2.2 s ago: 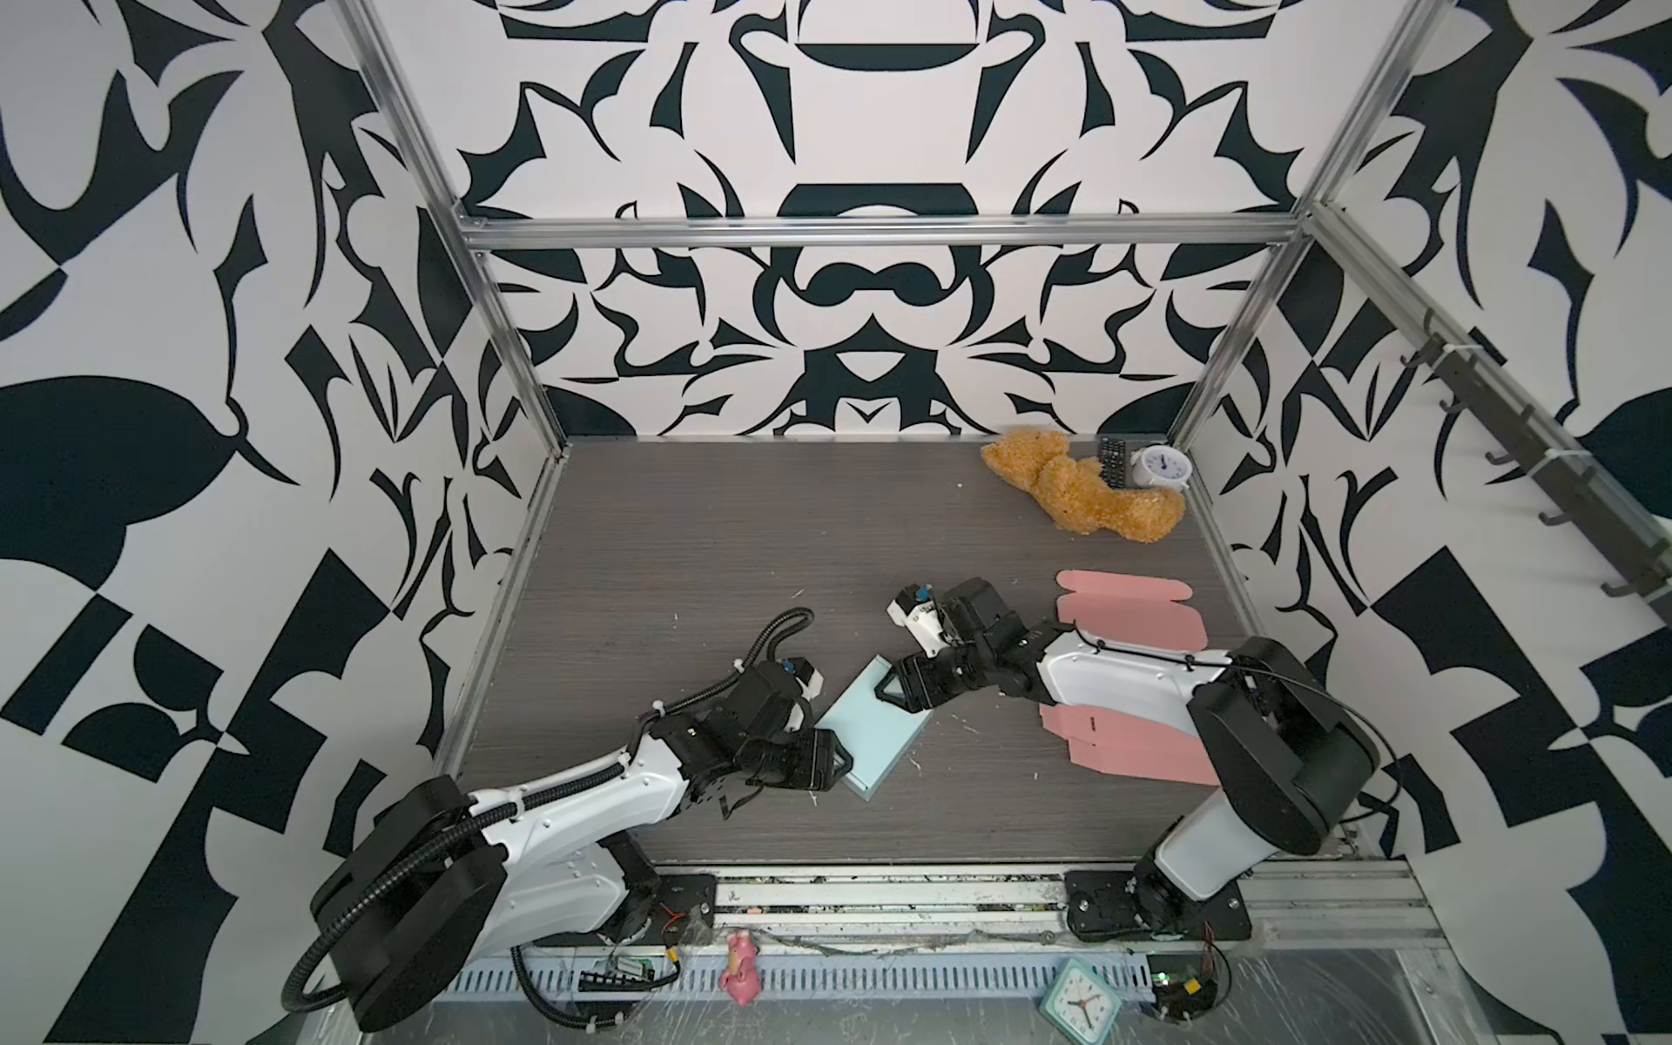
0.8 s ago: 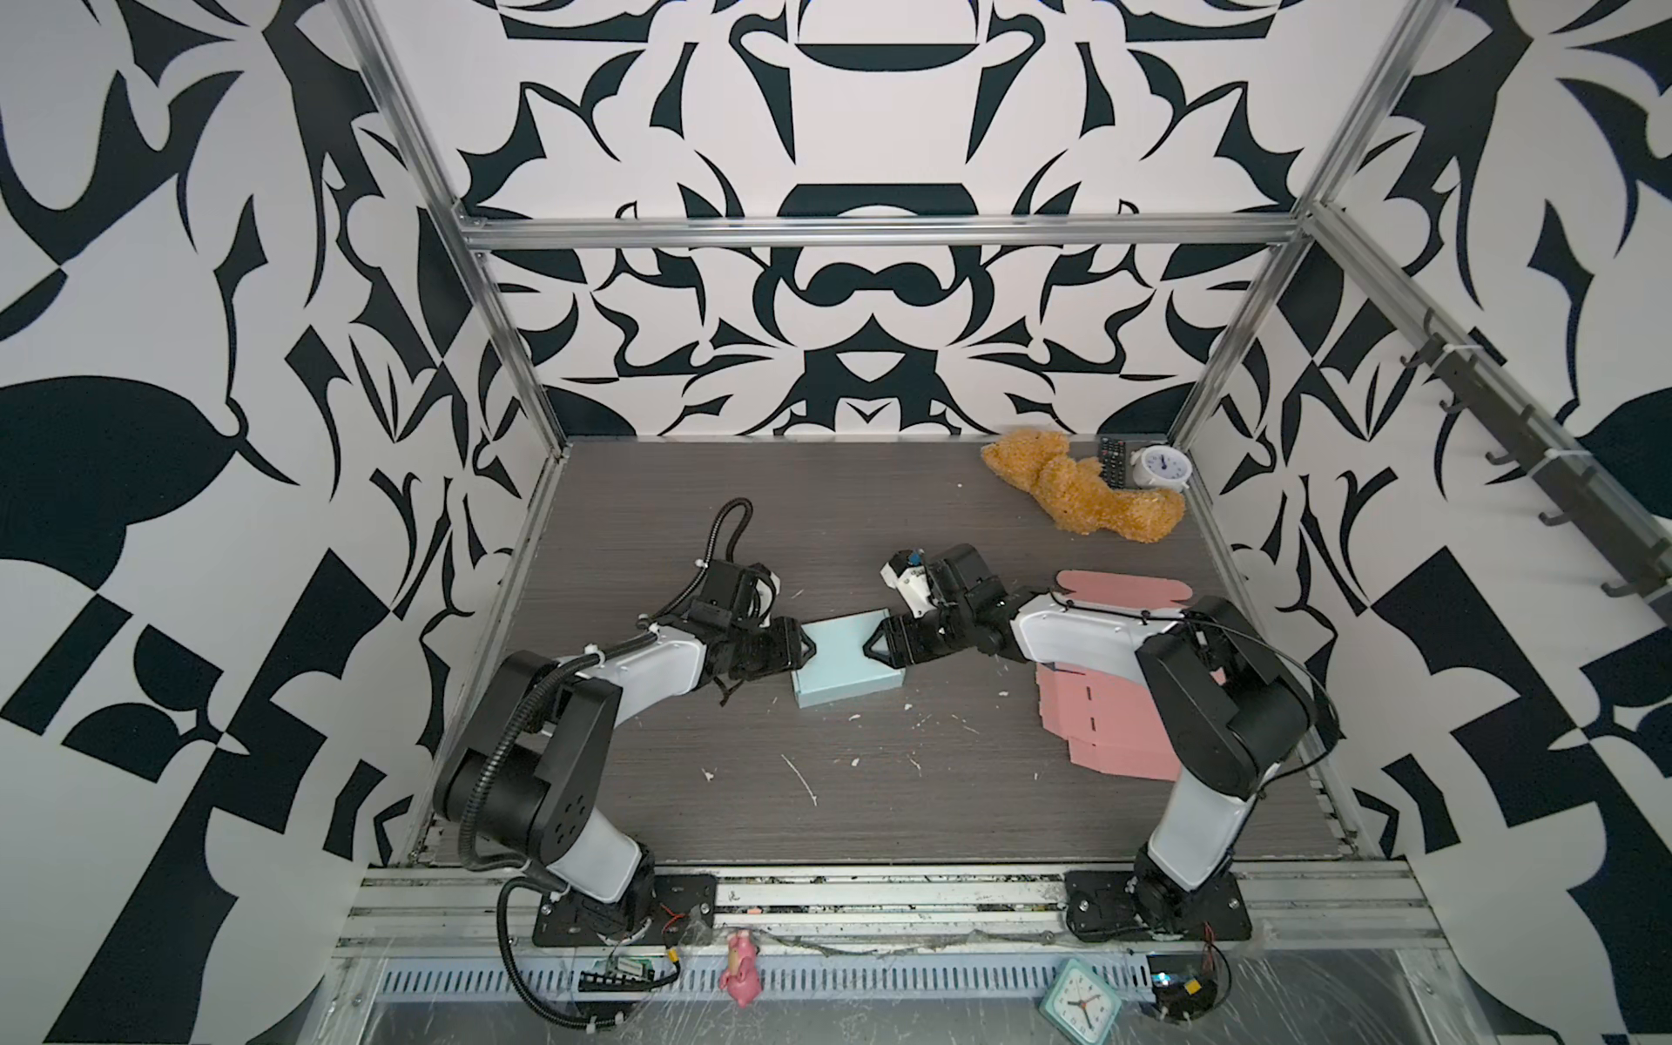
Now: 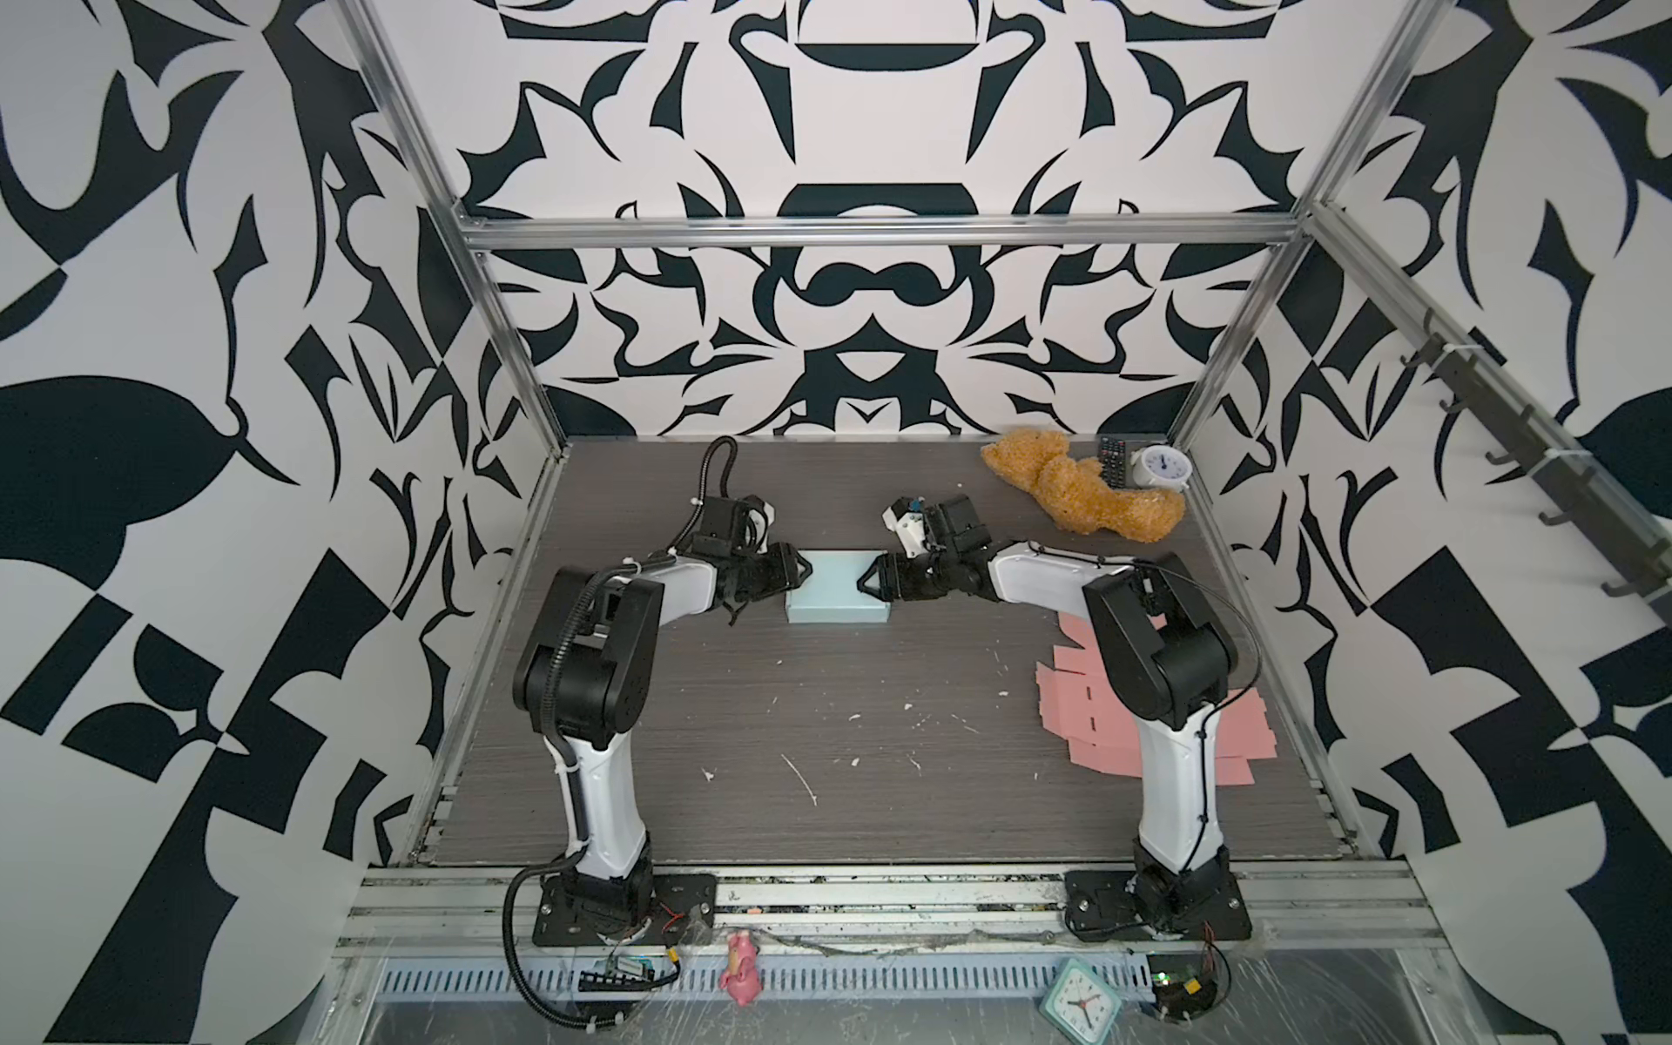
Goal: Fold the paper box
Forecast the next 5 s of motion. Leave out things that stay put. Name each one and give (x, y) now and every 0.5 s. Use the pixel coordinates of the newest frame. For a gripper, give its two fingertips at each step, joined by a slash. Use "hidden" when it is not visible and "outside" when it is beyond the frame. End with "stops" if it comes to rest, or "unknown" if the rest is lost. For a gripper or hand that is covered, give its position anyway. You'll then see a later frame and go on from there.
pink cardboard box blank: (1142, 679) (1142, 679) (1142, 679) (1142, 679) (1142, 679) (1142, 679) (1142, 679) (1142, 679) (1142, 679) (1138, 671) (1103, 673)
robot's left gripper: (792, 576)/(814, 569) (795, 556)/(815, 549) (795, 556)/(818, 546) (779, 561)/(815, 543) (769, 585)/(810, 566) (812, 634)/(857, 632) (828, 684)/(874, 693) stops
robot's right gripper: (856, 586)/(884, 585) (857, 560)/(884, 561) (851, 559)/(886, 560) (852, 559)/(893, 560) (884, 567)/(931, 563) (963, 638)/(1024, 626) (1002, 676)/(1067, 660) (1013, 682)/(1063, 669) (1029, 689)/(1054, 683) (1046, 687)/(1051, 685) (1033, 686)/(1035, 686)

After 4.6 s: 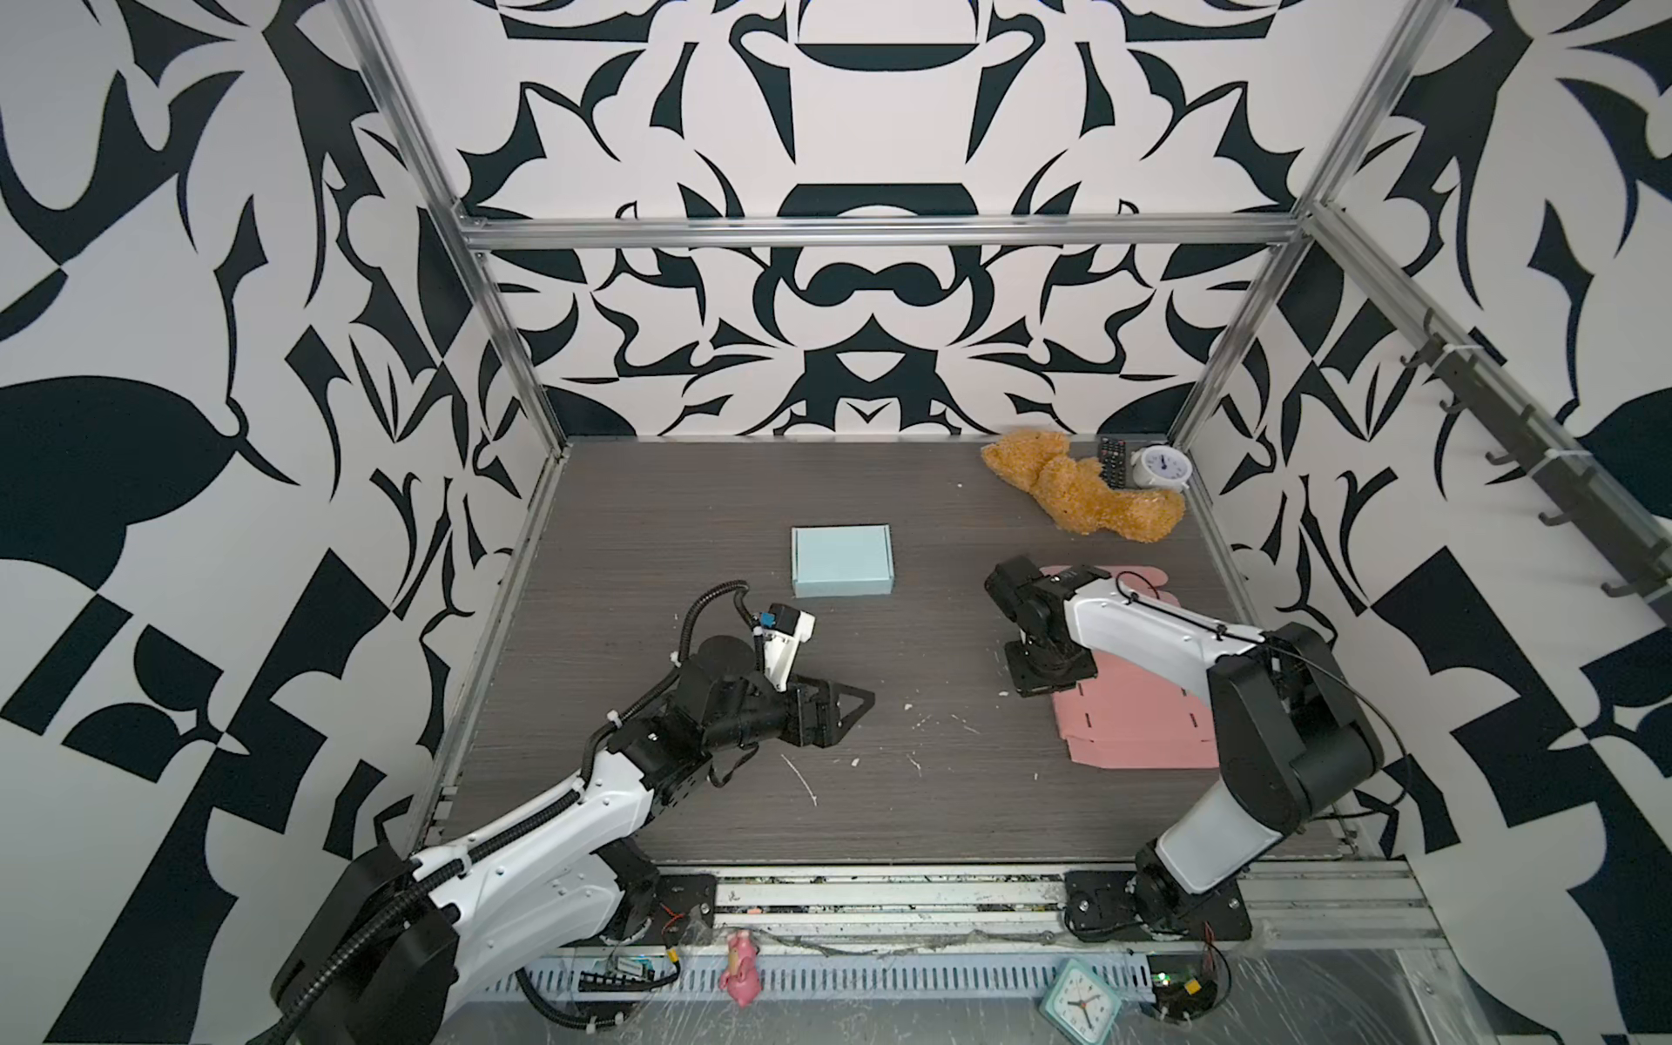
pink cardboard box blank: (1136, 669) (1095, 674) (1041, 687) (986, 700) (929, 709) (871, 719) (857, 724) stops
robot's left gripper: (830, 688)/(872, 698) (817, 693)/(861, 704) (801, 664)/(849, 673) (774, 655)/(817, 649) (754, 633)/(794, 620) (738, 630)/(779, 615) (724, 638)/(763, 621) (730, 643)/(767, 628) (768, 667)/(806, 660) (818, 704)/(857, 709) (825, 730)/(861, 736)
robot's right gripper: (1047, 686)/(1051, 685) (1022, 694)/(1023, 693) (957, 730)/(961, 728) (940, 749)/(942, 747) (922, 792)/(925, 788) (890, 805)/(890, 802) (890, 806)/(890, 788) (877, 818)/(884, 751) (903, 708)/(948, 674) (941, 707)/(988, 700) (952, 718)/(997, 719)

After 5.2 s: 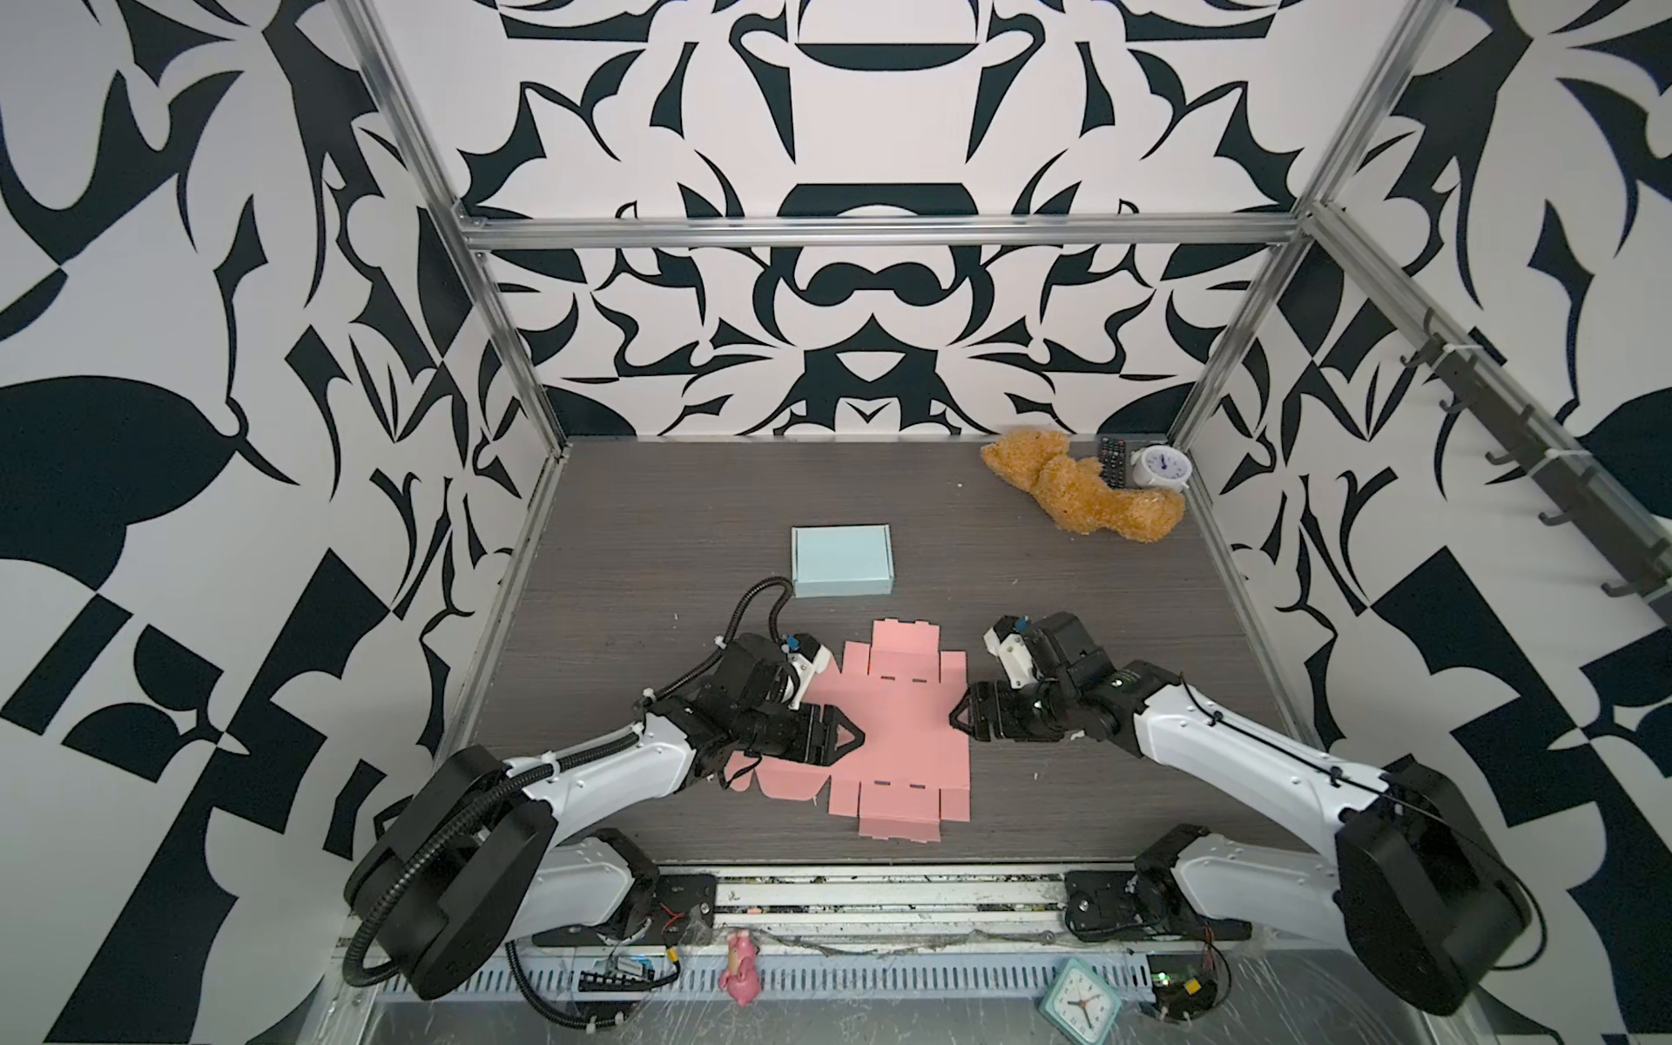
robot's left gripper: (829, 735)/(863, 740) (837, 740)/(865, 743) (842, 739)/(869, 742) (845, 739)/(872, 742) (846, 739)/(872, 742) (842, 746)/(867, 748) (877, 684)/(885, 685) (903, 646)/(904, 646) (924, 617)/(925, 617) (932, 620)/(932, 620) (936, 627)/(937, 627)
robot's right gripper: (951, 720)/(996, 722) (949, 727)/(984, 731) (941, 725)/(969, 731) stops

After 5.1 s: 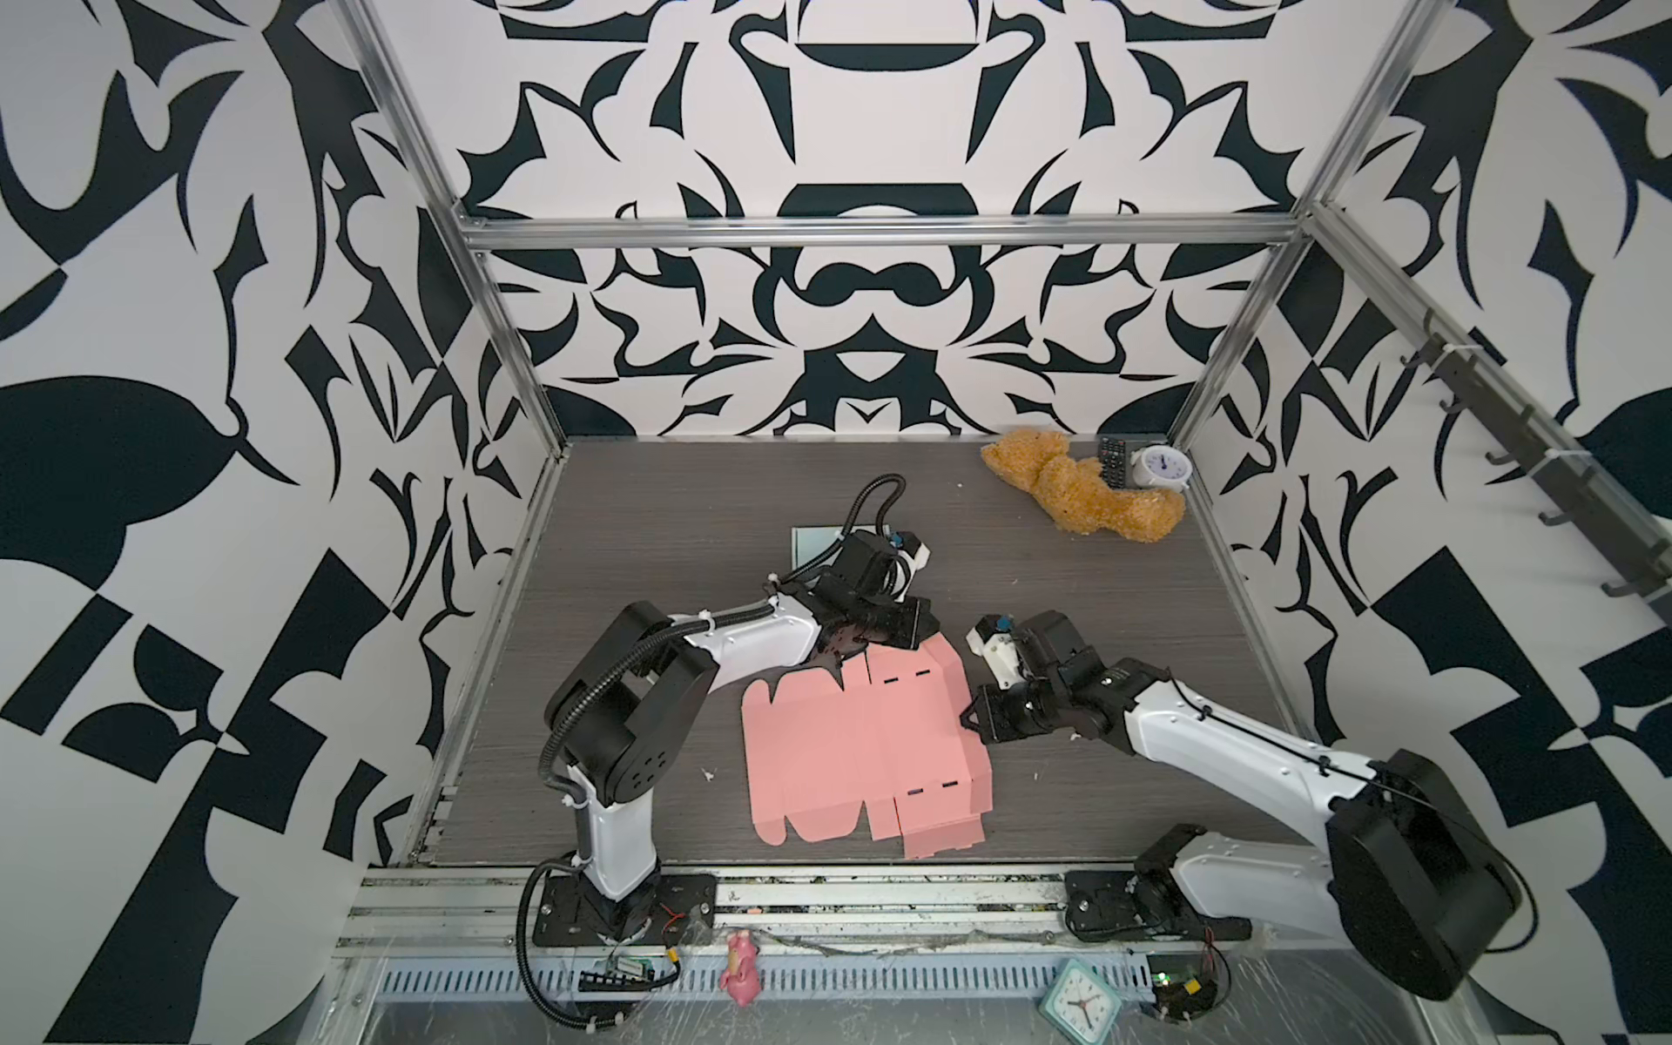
robot's left gripper: (937, 628)/(938, 628) (935, 657)/(936, 657) (907, 668)/(908, 668) (834, 638)/(835, 638) (830, 654)/(831, 654) (837, 656)/(838, 656) (840, 660)/(840, 660) (824, 661)/(825, 661) (825, 660)/(826, 660) (838, 663)/(838, 663) (853, 683)/(853, 683)
robot's right gripper: (962, 721)/(963, 721) (959, 713)/(960, 713) (959, 714)/(961, 714) (960, 715)/(962, 714) (961, 713)/(962, 712) (958, 710)/(959, 709) (957, 708)/(959, 707) (956, 701)/(957, 700) (956, 702)/(957, 701) (953, 695)/(955, 694) (954, 682)/(955, 681)

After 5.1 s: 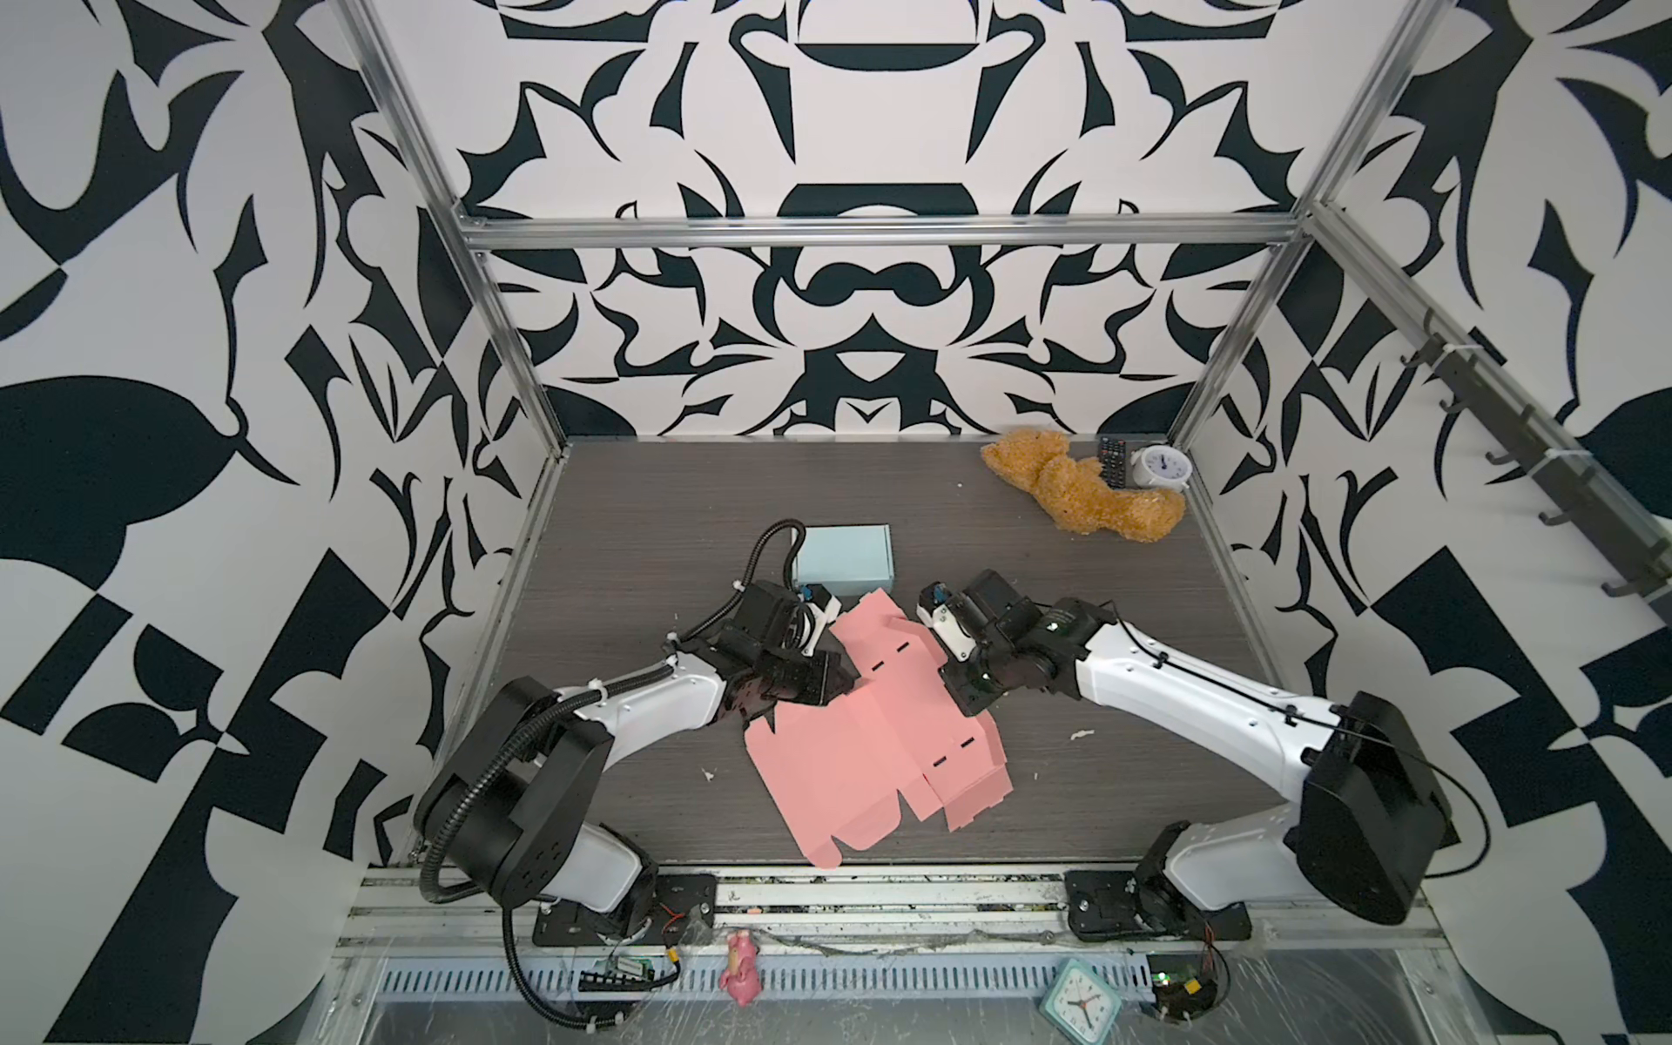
robot's left gripper: (850, 682)/(851, 682) (810, 630)/(812, 631) (802, 629)/(805, 628) (816, 651)/(819, 651) (818, 674)/(823, 673) (811, 699)/(825, 700) (816, 689)/(837, 696) (826, 673)/(846, 684) (827, 666)/(845, 677) stops
robot's right gripper: (954, 682)/(955, 681) (961, 662)/(962, 661) (928, 651)/(928, 650) (910, 638)/(910, 636) (900, 635)/(900, 633) (894, 643)/(894, 641) (890, 644)/(890, 643) (888, 646)/(888, 644) (889, 648)/(889, 647) (884, 663)/(884, 656) (875, 698)/(888, 653)

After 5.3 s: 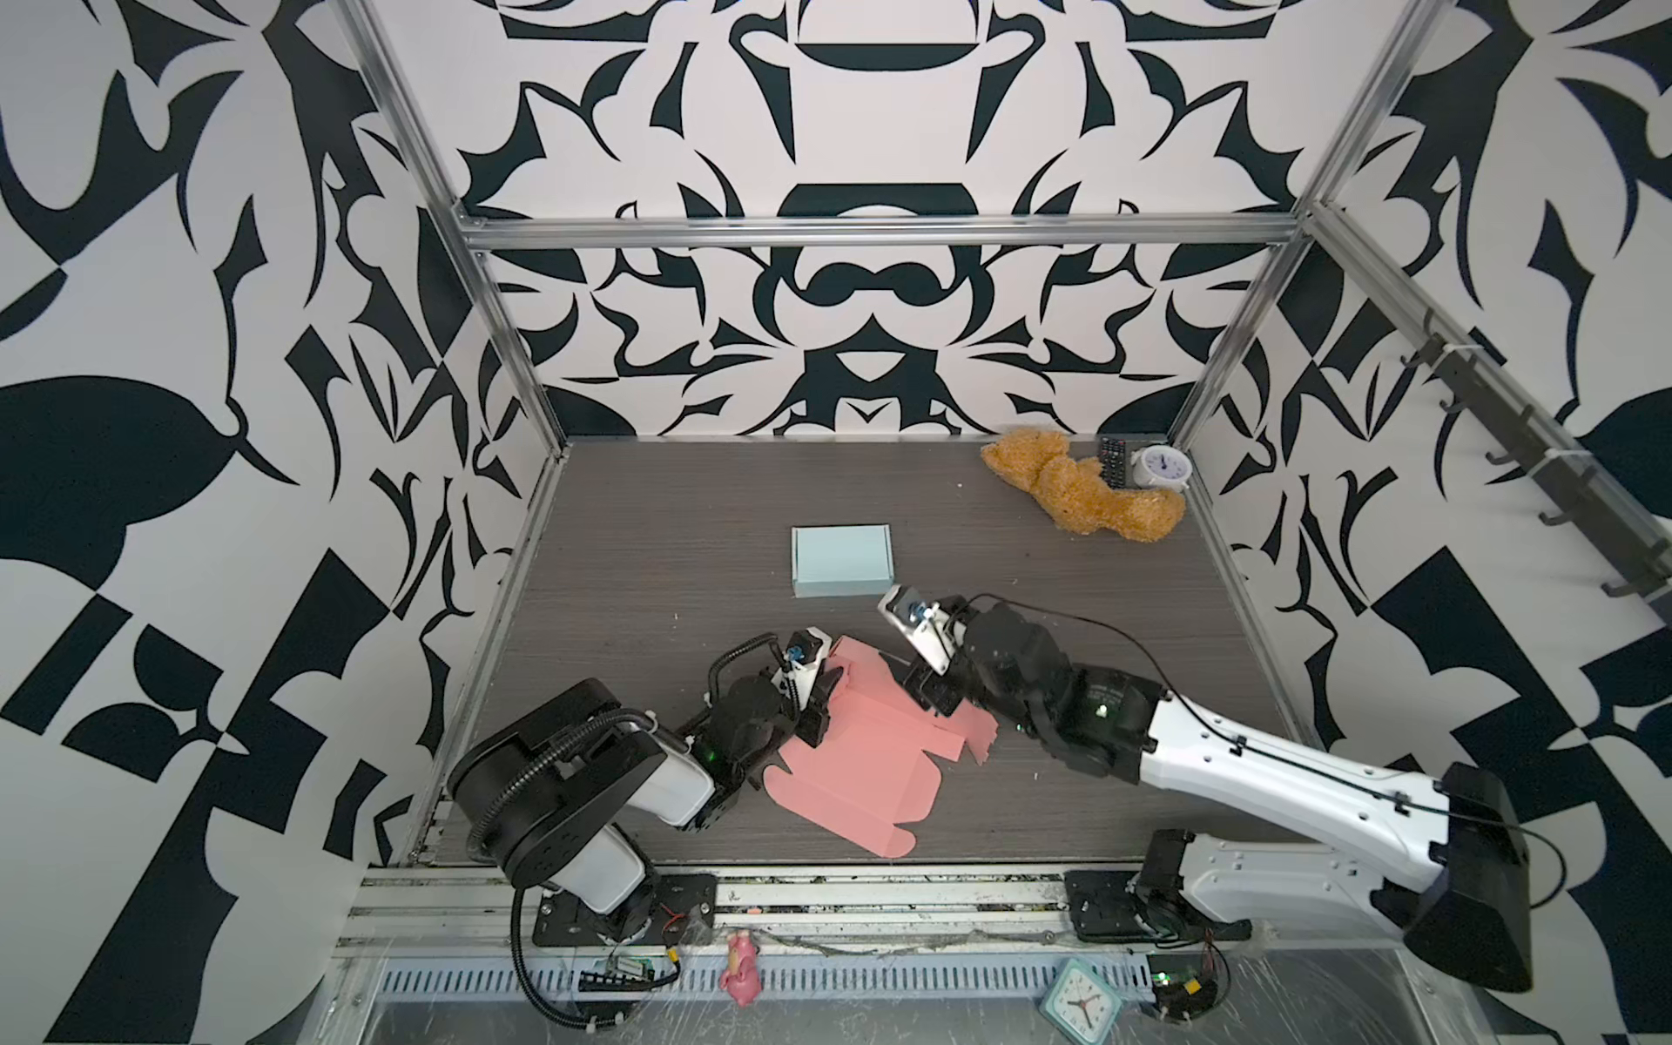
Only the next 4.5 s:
robot's right gripper: (884, 651)/(920, 605) (877, 638)/(910, 627) (869, 661)/(895, 656) (863, 669)/(880, 667) (853, 683)/(869, 681) (854, 681)/(869, 678) (840, 673)/(857, 671) stops

